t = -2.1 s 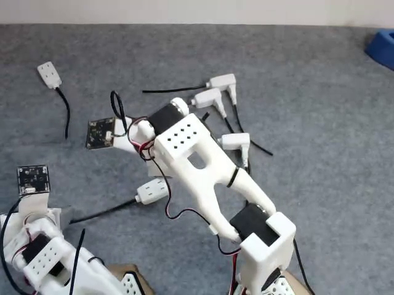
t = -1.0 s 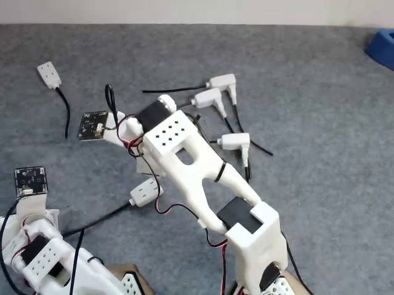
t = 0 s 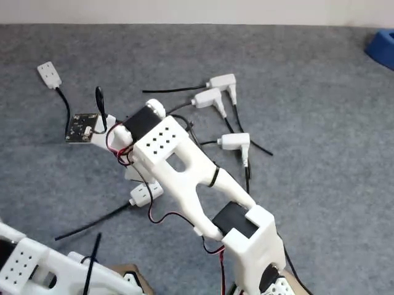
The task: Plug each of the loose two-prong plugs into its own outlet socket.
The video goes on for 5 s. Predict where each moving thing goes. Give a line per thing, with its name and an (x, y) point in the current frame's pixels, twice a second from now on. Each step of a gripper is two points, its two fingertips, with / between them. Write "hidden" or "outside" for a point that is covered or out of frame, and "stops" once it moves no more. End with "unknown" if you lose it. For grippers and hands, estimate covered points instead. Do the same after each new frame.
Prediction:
left gripper: outside outside outside (0, 200)/(6, 168) (5, 200)/(19, 172) (38, 180)/(73, 163) (84, 154)/(136, 149) (92, 149)/(143, 149) (80, 147)/(129, 142) (64, 148)/(112, 139) (46, 152)/(91, 138)
right gripper: (144, 178)/(151, 168) (147, 184)/(153, 174) (153, 180)/(159, 170) (156, 177)/(163, 167) (153, 170)/(161, 160) (155, 135)/(158, 122) (166, 108)/(158, 85) (189, 172)/(177, 147) (198, 202)/(188, 182) (200, 211)/(190, 194) (202, 216)/(191, 202)

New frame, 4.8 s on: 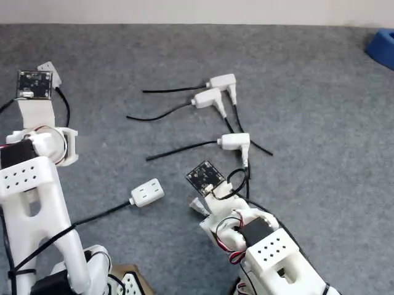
white two-prong plug with black cord: (205, 212) (205, 212) (205, 212) (204, 212) (201, 212) (191, 193) (178, 167) (181, 178) (184, 182) (186, 180) (187, 179)
left gripper: (54, 149)/(101, 136) (37, 160)/(82, 148) (30, 164)/(73, 151) (26, 166)/(67, 151) (27, 167)/(67, 152) (44, 160)/(84, 150) (72, 144)/(119, 141) (108, 154)/(159, 151) (111, 156)/(163, 153) (94, 155)/(144, 150) (83, 155)/(133, 149)
right gripper: (202, 216)/(191, 202) (199, 216)/(196, 202) (198, 216)/(201, 203) (197, 216)/(203, 204) (193, 217)/(201, 205) (183, 194)/(185, 178) (168, 161)/(164, 142) (169, 173)/(175, 162) (171, 177)/(177, 167) (175, 176)/(173, 164) (174, 177)/(168, 162)

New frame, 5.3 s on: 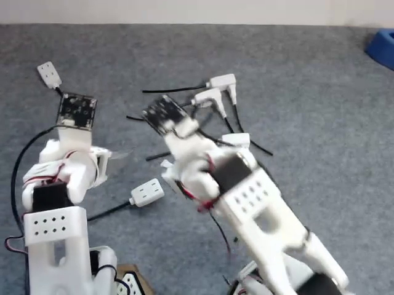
white two-prong plug with black cord: hidden hidden (156, 173) (156, 171) (155, 179) (154, 181) (154, 186) (155, 183) (156, 185) stops
left gripper: (83, 156)/(133, 151) (57, 179)/(96, 162) (59, 189)/(96, 174) (60, 193)/(96, 179) (60, 193)/(96, 179) (60, 193)/(96, 179) (60, 193)/(96, 179) (60, 193)/(96, 179) (60, 193)/(96, 179) (61, 194)/(97, 180) (62, 195)/(98, 182)
right gripper: (170, 178)/(165, 163) (150, 170)/(160, 162) (151, 176)/(161, 169) (152, 176)/(162, 169) (151, 184)/(162, 176) (149, 185)/(159, 178) (149, 189)/(160, 182) (150, 186)/(161, 179) (151, 190)/(162, 182) stops

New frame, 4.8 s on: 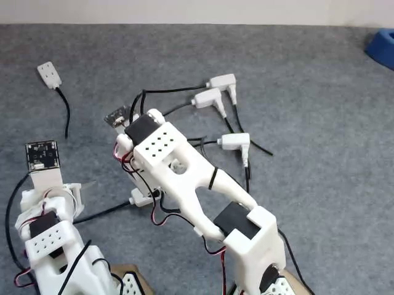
white outlet socket with black cord: (147, 193) (147, 193) (147, 193) (147, 193) (148, 191) (149, 190) (151, 188) (153, 185) (155, 182) (163, 176) (189, 165)
white two-prong plug with black cord: (156, 186) (156, 185) (156, 185) (156, 184) (158, 183) (159, 182) (161, 181) (161, 182) (161, 182) (168, 181) (195, 175)
left gripper: (62, 195)/(98, 182) (62, 195)/(98, 182) (62, 195)/(98, 182) (62, 195)/(98, 182) (71, 195)/(110, 186) (80, 195)/(121, 189) (89, 194)/(133, 193) (107, 192)/(139, 190) (125, 191)/(144, 187) (146, 186)/(155, 182) (171, 164)/(181, 164)
right gripper: (151, 191)/(162, 183) (151, 188)/(162, 181) (150, 186)/(162, 179) (150, 183)/(161, 176) (184, 166)/(195, 159) (218, 149)/(228, 142) (251, 132)/(261, 125) (256, 158)/(267, 153) (262, 184)/(272, 182) (266, 205)/(277, 204) (266, 205)/(277, 204)

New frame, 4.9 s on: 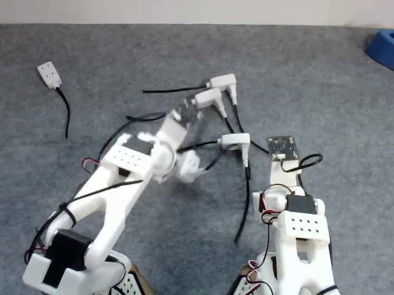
white outlet socket with black cord: (187, 165) (196, 165) (196, 165) (194, 161) (183, 121) (165, 76) (153, 85) stops
white two-prong plug with black cord: (193, 174) (202, 178) (202, 178) (197, 175) (184, 138) (168, 91) (155, 96) stops
left gripper: (172, 173)/(181, 172) (164, 127)/(181, 133) (195, 145)/(220, 154) (190, 156)/(208, 163) (179, 117)/(193, 124) (134, 67)/(156, 72) (73, 71)/(102, 71) (61, 81)/(85, 81) (49, 91)/(67, 91) (33, 95)/(44, 91) (39, 94)/(48, 91)

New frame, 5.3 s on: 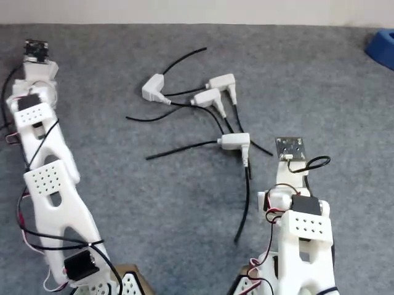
left gripper: (43, 92)/(53, 90) (36, 92)/(47, 88) (28, 91)/(41, 87) (33, 97)/(49, 94) (32, 98)/(46, 95) (20, 102)/(33, 96) (6, 108)/(19, 99) (0, 113)/(10, 107) (0, 120)/(2, 114) outside outside

